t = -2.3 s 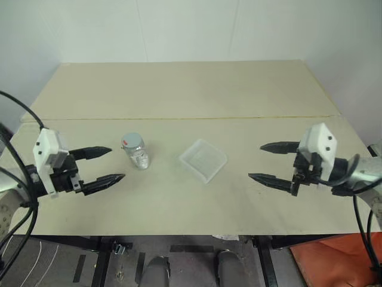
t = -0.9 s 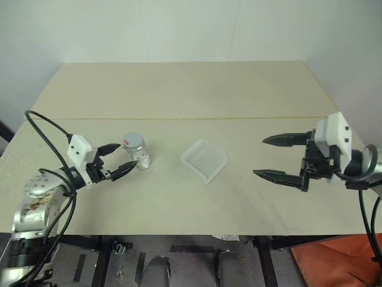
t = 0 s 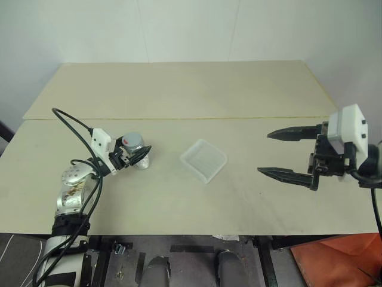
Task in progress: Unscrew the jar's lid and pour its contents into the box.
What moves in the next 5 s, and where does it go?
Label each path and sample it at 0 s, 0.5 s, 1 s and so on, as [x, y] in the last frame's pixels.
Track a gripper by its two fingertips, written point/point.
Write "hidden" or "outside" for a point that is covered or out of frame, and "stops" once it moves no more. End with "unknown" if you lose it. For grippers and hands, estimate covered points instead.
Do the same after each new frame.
foil-wrapped jar: [138, 154] [143, 143] [166, 137] [194, 137] [194, 137] [195, 136] [190, 143] [185, 149] [179, 144] stops
grey lid with red mark: [133, 141] [138, 126] [163, 117] [193, 118] [193, 117] [194, 117] [190, 124] [184, 129] [177, 124] stops
left gripper: [137, 135]/[152, 146] [148, 128]/[158, 138] [175, 122]/[180, 135] [204, 123]/[208, 139] [204, 123]/[208, 139] [205, 122]/[208, 139] [203, 131]/[204, 148] [198, 136]/[199, 154] [193, 129]/[193, 146] [193, 125]/[193, 141] [193, 126]/[194, 142]
right gripper: [266, 136]/[257, 169] [255, 122]/[244, 156] [225, 108]/[212, 138] [194, 102]/[179, 127] [194, 102]/[179, 127] [194, 102]/[180, 126] [183, 113]/[180, 136] [174, 115]/[177, 141] [187, 109]/[180, 135] [185, 103]/[169, 127] [180, 104]/[163, 127]

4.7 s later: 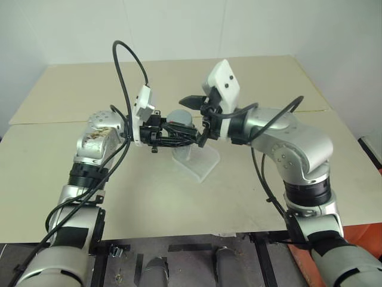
grey lid with red mark: [179, 119] [178, 122] [172, 122] [175, 121] [176, 121] [176, 121] [169, 118] [174, 120] [175, 118] stops
left gripper: [194, 125]/[195, 141] [192, 127]/[194, 143] [188, 127]/[189, 142] [190, 127]/[191, 142] [191, 127]/[192, 142] [191, 126]/[192, 142] [186, 124]/[187, 139] [190, 125]/[191, 141] stops
right gripper: [178, 102]/[161, 125] [180, 106]/[165, 129] [204, 102]/[187, 124] [189, 99]/[171, 124] [170, 103]/[153, 126] [173, 104]/[156, 126] [207, 98]/[189, 118] [200, 102]/[183, 125] [177, 103]/[159, 126] [174, 103]/[156, 124] [183, 105]/[166, 127]

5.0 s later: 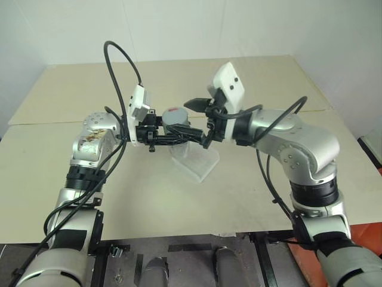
foil-wrapped jar: [177, 138] [177, 139] [178, 140] [179, 141] [177, 141] [178, 141] [178, 141] [174, 132] [172, 114] [186, 104] [207, 112]
grey lid with red mark: [175, 117] [174, 118] [175, 120] [176, 120] [175, 120] [177, 111] [180, 102] [229, 120] [250, 169] stops
left gripper: [190, 123]/[192, 139] [190, 124]/[191, 140] [191, 126]/[193, 141] [192, 126]/[194, 142] [190, 126]/[192, 142] [190, 126]/[192, 142] [190, 127]/[192, 143] [185, 120]/[188, 134] [183, 100]/[186, 111] [199, 93]/[199, 99] [218, 115]/[221, 118]
right gripper: [183, 105]/[166, 127] [215, 101]/[196, 118] [201, 108]/[183, 129] [182, 106]/[163, 128] [177, 109]/[160, 130] [177, 100]/[162, 117] [177, 91]/[164, 105] [229, 110]/[214, 119] [246, 154]/[232, 163] [241, 146]/[228, 159] [238, 140]/[226, 156]

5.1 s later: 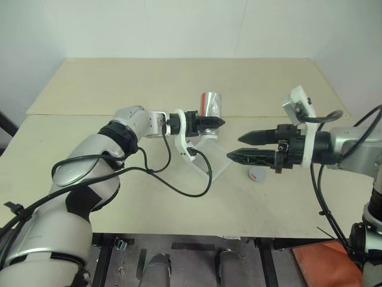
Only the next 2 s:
foil-wrapped jar: [211, 114] [179, 101] [154, 131] [155, 134] [154, 134]
left gripper: [221, 119]/[226, 122] [190, 85]/[193, 92] [153, 117]/[166, 125] [133, 126]/[146, 141] [108, 136]/[121, 158]
right gripper: [238, 139]/[226, 155] [241, 134]/[226, 153] [249, 133]/[235, 154] [255, 138]/[242, 157] [263, 142]/[249, 161]

